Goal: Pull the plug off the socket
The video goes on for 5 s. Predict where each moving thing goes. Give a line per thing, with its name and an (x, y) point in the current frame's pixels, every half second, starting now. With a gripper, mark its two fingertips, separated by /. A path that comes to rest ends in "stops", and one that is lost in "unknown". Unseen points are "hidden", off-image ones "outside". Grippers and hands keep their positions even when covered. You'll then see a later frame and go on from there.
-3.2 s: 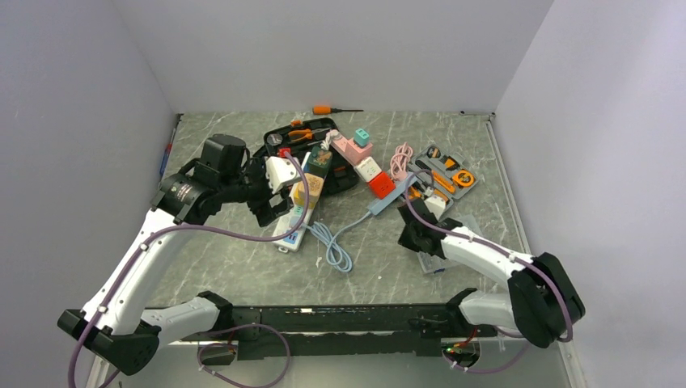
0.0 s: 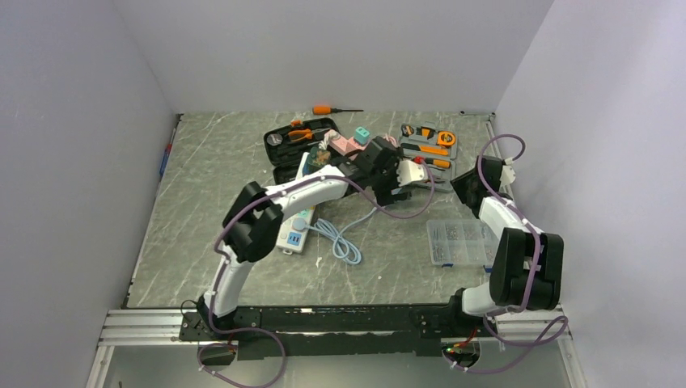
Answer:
grey tool tray: (427, 158) (429, 157) (432, 156) (434, 155) (437, 155) (439, 154) (442, 153) (444, 153) (447, 152) stops
light blue power strip: (399, 195) (398, 194) (397, 192) (396, 191) (395, 190) (394, 188) (393, 187) (392, 185) stops
robot's left gripper: (392, 169)/(397, 198) (418, 156)/(426, 184) (408, 157)/(414, 178) (406, 164)/(408, 172) (383, 157)/(386, 165) (373, 167)/(375, 176) (360, 145)/(370, 172) (305, 127)/(323, 152) (260, 145)/(283, 164) (248, 161)/(271, 177) (241, 163)/(265, 177)
robot's right gripper: (454, 182)/(457, 188) (453, 180)/(457, 187) (454, 181)/(458, 188) (453, 175)/(457, 181) (454, 176)/(457, 180) (474, 183)/(477, 189) (457, 179)/(464, 186) (425, 191)/(427, 193) (436, 180)/(438, 181) (399, 154)/(416, 162) (316, 215)/(345, 205)

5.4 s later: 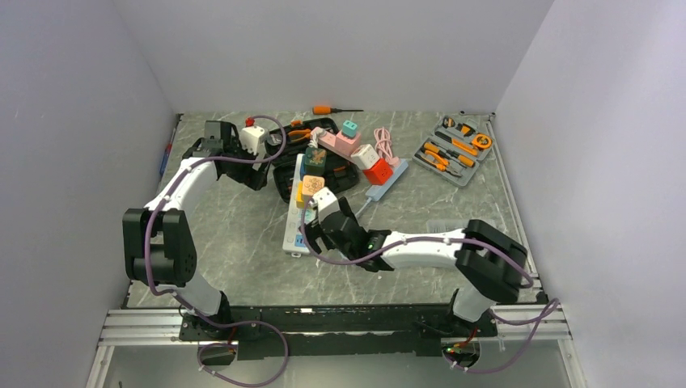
black tool case: (310, 158) (302, 157) (295, 156) (287, 156) (280, 155) (272, 154) (265, 154) (257, 153) (250, 152) (243, 152) (235, 151)
light blue plug with coiled cable: (338, 242) (338, 244) (339, 245) (340, 246) (341, 248) (341, 249) (342, 250) (343, 252) stops
robot's left gripper: (243, 170)/(266, 183) (244, 168)/(267, 180) (264, 159)/(285, 171) (259, 157)/(280, 172) (240, 161)/(259, 173) (193, 172)/(216, 183) (186, 171)/(212, 181) (236, 167)/(258, 185) (257, 190)/(272, 213) (249, 170)/(267, 189) (221, 170)/(243, 186)
robot's right gripper: (309, 235)/(334, 217) (320, 234)/(337, 220) (327, 225)/(328, 224) (337, 230)/(339, 228) (346, 232)/(349, 231) (352, 230)/(354, 230) (342, 238)/(346, 236) (326, 250)/(346, 236) (344, 215)/(369, 207) (347, 224)/(369, 217) (347, 227)/(369, 219)

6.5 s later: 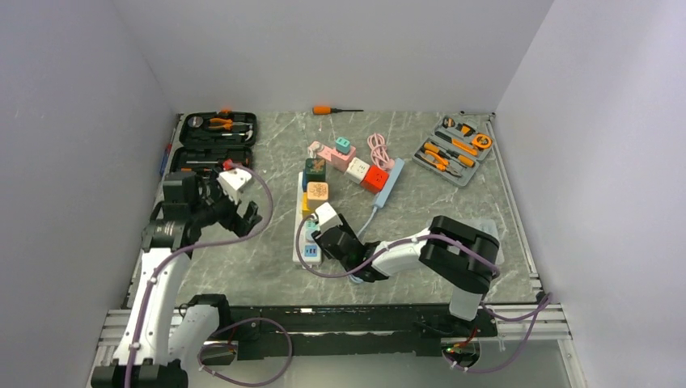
light blue power strip: (388, 183) (388, 184) (387, 192) (387, 194) (387, 195) (392, 194) (392, 194) (392, 194) (392, 194) (391, 194) (398, 201)
light blue plug with coiled cable: (347, 259) (350, 261) (351, 263) (351, 260) (352, 260) (367, 273) (370, 275) (370, 275) (370, 275) (370, 275) (366, 282)
red and white cube adapter pair: (367, 175) (366, 175) (366, 183) (364, 183) (364, 185) (367, 189) (368, 190) (368, 190) (367, 190) (367, 193) (374, 200)
coiled pink cable: (378, 151) (379, 152) (380, 158) (381, 159) (382, 161) (382, 161) (382, 161) (382, 161) (381, 161) (376, 161) (382, 168)
robot's left gripper: (238, 194)/(261, 217) (258, 219)/(266, 251) (284, 229)/(283, 255) (297, 239)/(288, 262) (310, 241)/(307, 248) (306, 224)/(302, 237) (306, 199)/(302, 219) (316, 184)/(311, 211) (326, 185)/(320, 212) (331, 184)/(324, 212) (356, 190)/(345, 214)
robot's right gripper: (326, 238)/(338, 229) (330, 236)/(331, 236) (327, 242)/(328, 241) (326, 237)/(327, 236) (321, 233)/(322, 233) (348, 251)/(354, 248) (367, 217)/(392, 215) (381, 205)/(406, 210) (375, 208)/(398, 213) (381, 210)/(388, 212) (389, 218)/(396, 219)

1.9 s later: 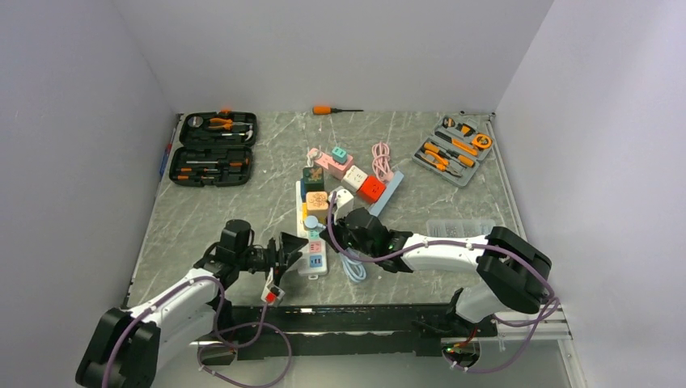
white power strip with cube adapters: (312, 226) (312, 226) (312, 226) (312, 226) (312, 226) (312, 226) (311, 226) (311, 226) (304, 216) (283, 209) (274, 206)
light blue plug with coiled cable: (348, 257) (364, 270) (370, 275) (370, 275) (370, 275) (370, 275) (367, 280) (365, 282) (364, 282) stops
red and white cube adapter pair: (363, 184) (366, 188) (368, 190) (368, 190) (367, 190) (367, 192) (372, 199) (374, 200) (373, 202) (371, 205) (367, 209)
coiled pink cable: (382, 161) (382, 161) (382, 161) (382, 161) (381, 161) (377, 161) (380, 166) (382, 168) (383, 171) (382, 173) (377, 176)
robot's left gripper: (308, 242)/(303, 254) (307, 225)/(303, 238) (306, 205)/(302, 223) (311, 181)/(307, 208) (326, 187)/(319, 214) (328, 185)/(322, 212) (351, 188)/(340, 213) (351, 198)/(337, 221) (327, 197)/(315, 218) (311, 191)/(300, 212) (300, 196)/(291, 225)
robot's right gripper: (321, 234)/(322, 233) (342, 241)/(343, 240) (357, 242)/(382, 236) (382, 199)/(407, 204) (376, 206)/(400, 211) (378, 209)/(386, 211) (388, 217)/(395, 219) stops

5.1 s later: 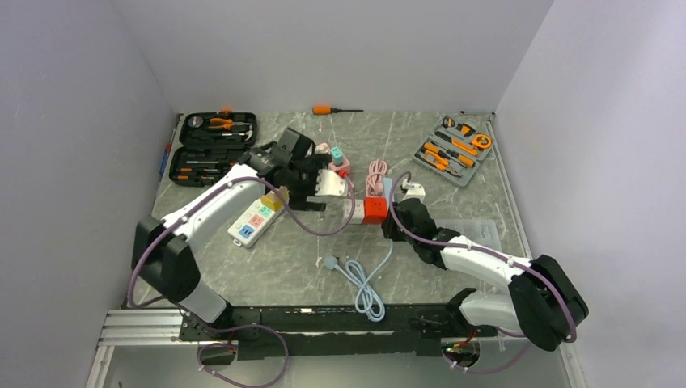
light blue power strip: (389, 208) (381, 215) (382, 216) (380, 217) (379, 217) (372, 216) (381, 210) (388, 210) stops
red and white cube adapter pair: (366, 210) (357, 218) (355, 218) (353, 219) (350, 221) (338, 218) (313, 216) (305, 225) (306, 232) stops
coiled pink cable: (376, 177) (367, 180) (366, 180) (365, 180) (362, 180) (356, 179) (362, 176) (377, 178) stops
robot's left gripper: (316, 174)/(312, 205) (354, 194)/(352, 225) (366, 199)/(367, 229) (363, 205)/(366, 229) (361, 208)/(363, 227) (350, 208)/(352, 227) (324, 205)/(326, 224) (315, 213)/(320, 231) (312, 218)/(328, 238) (316, 184)/(333, 207) (304, 162)/(325, 184)
robot's right gripper: (383, 225)/(390, 225) (375, 228)/(383, 227) (373, 227)/(381, 226) (372, 229)/(380, 228) (370, 229)/(378, 229) (362, 229)/(370, 229) (376, 227)/(384, 229) (383, 227)/(391, 228) (381, 228)/(389, 228) (378, 219)/(399, 221) (372, 205)/(391, 208)

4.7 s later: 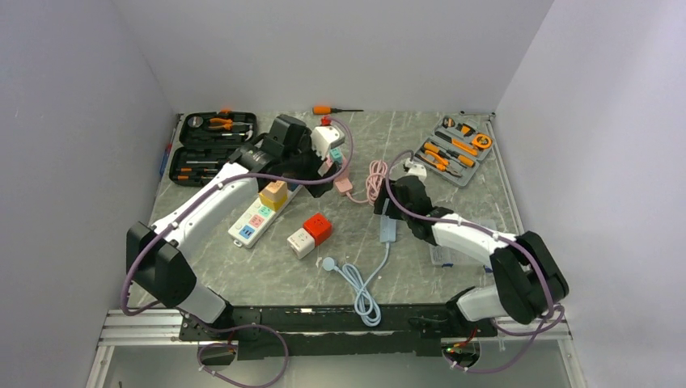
light blue power strip: (388, 213) (387, 213) (384, 202) (382, 194) (380, 195) (379, 197) (381, 198) (392, 198) (397, 197) (387, 194) (378, 191)
light blue plug with coiled cable: (358, 289) (358, 289) (361, 286) (364, 284) (364, 283) (364, 284) (364, 285) (367, 281) stops
coiled pink cable: (376, 180) (375, 181) (369, 172) (366, 166) hidden hidden hidden hidden (384, 173) (370, 173) (357, 174)
robot's left gripper: (313, 164)/(332, 187) (302, 157)/(323, 179) (323, 151)/(335, 182) (348, 168)/(352, 198) (360, 164)/(362, 194) (362, 169)/(363, 184) (361, 170)/(362, 185) (352, 168)/(354, 181) (349, 169)/(351, 184) (358, 170)/(359, 199) (355, 162)/(350, 190)
robot's right gripper: (376, 202)/(398, 206) (376, 215)/(387, 216) (377, 204)/(385, 204) (372, 197)/(379, 197) (367, 196)/(374, 195) (364, 198)/(371, 197) (366, 198)/(372, 198) (372, 193)/(379, 194) (385, 200)/(393, 201) (366, 191)/(373, 191) (367, 194)/(372, 192)

